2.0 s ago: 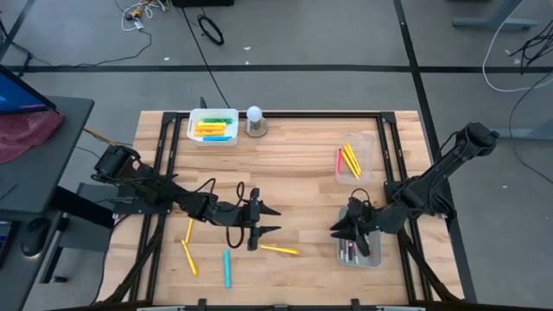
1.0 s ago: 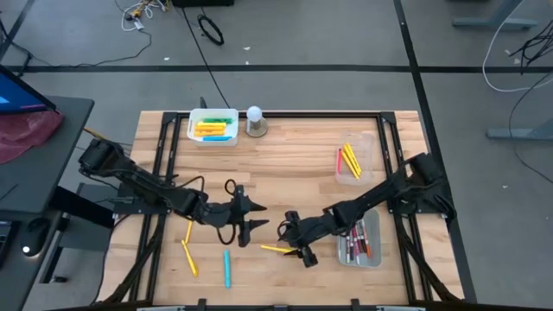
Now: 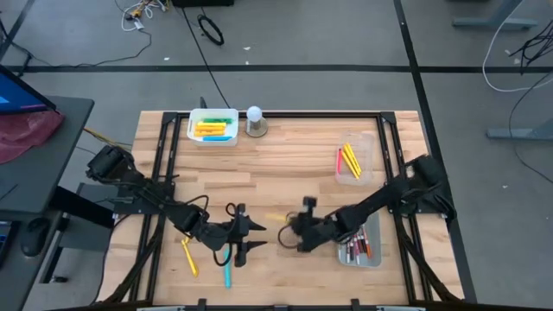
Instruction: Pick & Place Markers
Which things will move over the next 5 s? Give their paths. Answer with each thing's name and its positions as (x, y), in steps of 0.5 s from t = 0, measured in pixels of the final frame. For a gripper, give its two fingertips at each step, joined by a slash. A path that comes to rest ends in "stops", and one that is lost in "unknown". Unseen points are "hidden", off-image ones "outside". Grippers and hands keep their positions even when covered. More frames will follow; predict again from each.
yellow pen: (284, 219) (319, 184) (346, 157) (343, 162) stops
teal marker: (227, 269) (227, 269) (227, 269) (227, 269) (227, 269) (227, 269) (227, 269) (226, 264) (228, 245) (232, 227) hidden
robot's left gripper: (266, 230)/(267, 242) (271, 211)/(274, 222) (271, 211)/(273, 223) (271, 211)/(273, 223) (265, 218)/(267, 230) (229, 237)/(235, 246) (223, 260)/(232, 267) (222, 255)/(230, 259) (233, 234)/(235, 236) (232, 202)/(234, 205) (221, 132)/(223, 135)
robot's right gripper: (288, 222)/(288, 220) (347, 169)/(348, 169) (352, 167)/(353, 167) (348, 162)/(353, 161) (338, 161)/(343, 157) (311, 202)/(311, 195) (302, 213)/(301, 207) (301, 213)/(301, 207) (301, 213)/(301, 207) (301, 213)/(301, 208) (300, 204)/(301, 199)

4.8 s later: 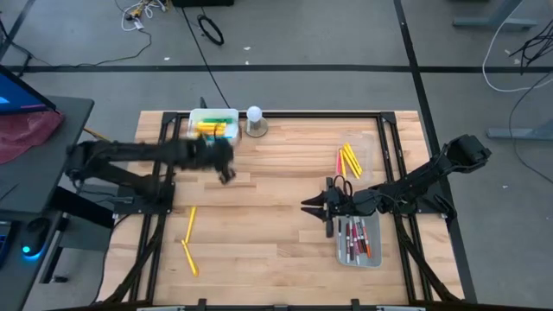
yellow pen: (190, 225) (190, 225) (190, 225) (190, 225) (190, 225) (190, 225) (190, 224) (205, 220) (240, 209) (260, 205) (276, 201)
robot's left gripper: (225, 157)/(227, 160) (214, 121)/(215, 124) (218, 123)/(218, 128) (217, 112)/(220, 122) (232, 155)/(235, 163) (204, 201)/(206, 203) (192, 214)/(201, 218) (205, 208)/(206, 209) (245, 201)/(246, 202) (265, 200)/(265, 202) (277, 207)/(278, 210)
robot's right gripper: (301, 209)/(301, 204) (300, 202)/(301, 197) (299, 198)/(300, 194) (299, 198)/(300, 194) (299, 199)/(300, 194) (300, 199)/(301, 194) (300, 200)/(301, 195) (300, 200)/(301, 195) (298, 203)/(299, 198) (269, 222)/(269, 209) (262, 224)/(263, 217)

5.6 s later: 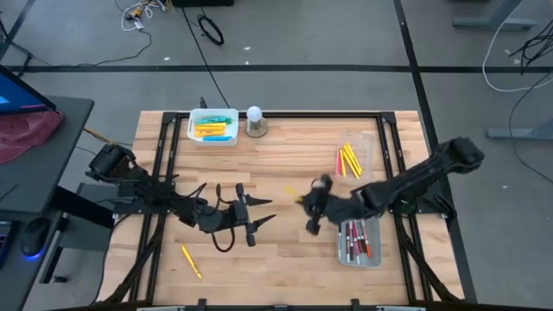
yellow pen: (296, 196) (334, 170) (349, 161) stops
yellow pen: (191, 262) (191, 262) (191, 262) (191, 262) hidden hidden hidden hidden (193, 260) (197, 255) (202, 250)
robot's left gripper: (272, 201)/(276, 215) (272, 201)/(275, 214) (272, 199)/(275, 211) (272, 199)/(275, 211) (272, 199)/(275, 211) (266, 214)/(269, 225) (225, 230)/(229, 240) (182, 247)/(196, 253) (184, 253)/(196, 255) (196, 241)/(205, 243) (195, 240)/(206, 243)
robot's right gripper: (294, 202)/(294, 201) (351, 169)/(352, 169) (360, 163)/(362, 163) (359, 162)/(361, 161) (351, 158)/(357, 154) (311, 183)/(312, 175) (304, 231)/(300, 220) (299, 233)/(296, 223) stops

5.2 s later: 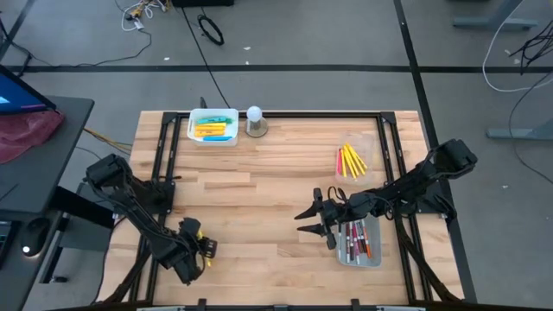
yellow pen: (204, 248) (206, 239) (235, 230) (272, 224) (282, 222) (291, 219) (312, 201) (341, 165) (350, 158) stops
robot's left gripper: (197, 239)/(209, 242) (201, 236)/(205, 237) (234, 228)/(236, 229) (287, 226)/(287, 229) (288, 216)/(288, 219) (286, 218)/(286, 222) (286, 210)/(288, 226) (286, 206)/(289, 221) stops
robot's right gripper: (297, 229)/(295, 219) (297, 229)/(295, 219) (296, 225)/(294, 215) (296, 226)/(294, 216) (276, 236)/(275, 220) (274, 228)/(274, 227) (305, 197)/(305, 196) (352, 161)/(353, 160) (355, 166)/(356, 165) stops

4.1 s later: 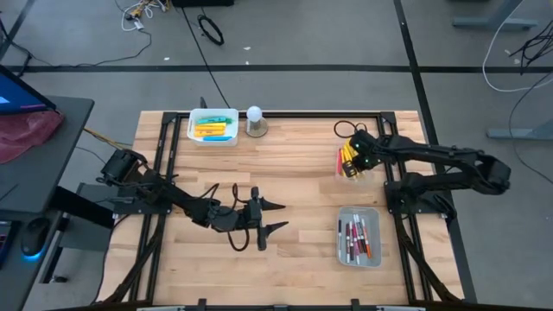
robot's left gripper: (286, 207)/(289, 222) (286, 207)/(289, 222) (286, 206)/(289, 221) (286, 206)/(289, 221) (286, 206)/(289, 221) (286, 204)/(289, 219) (286, 203)/(289, 217) (273, 195)/(276, 210) (239, 176)/(241, 189) (219, 169)/(220, 170) (213, 169)/(213, 169)
robot's right gripper: (354, 165)/(355, 164) (355, 170)/(356, 169) (351, 166)/(357, 163) (329, 166)/(332, 162) (335, 194)/(334, 188) (352, 192)/(349, 185) (348, 186)/(348, 183) stops

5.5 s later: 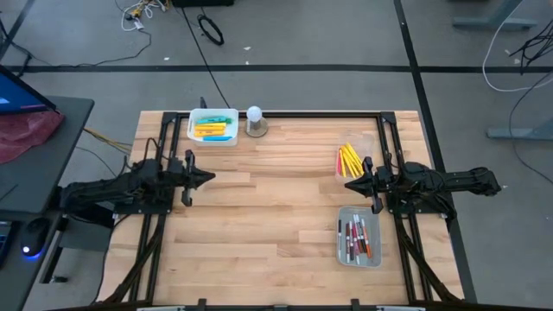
robot's left gripper: (215, 174)/(215, 174) (214, 186)/(214, 186) (215, 184)/(215, 184) (215, 183)/(215, 184) (215, 183)/(215, 184) (215, 183)/(215, 184) (215, 183)/(215, 184) (215, 183)/(215, 184) (215, 182)/(215, 183) (216, 179)/(216, 179) (215, 186)/(215, 187)

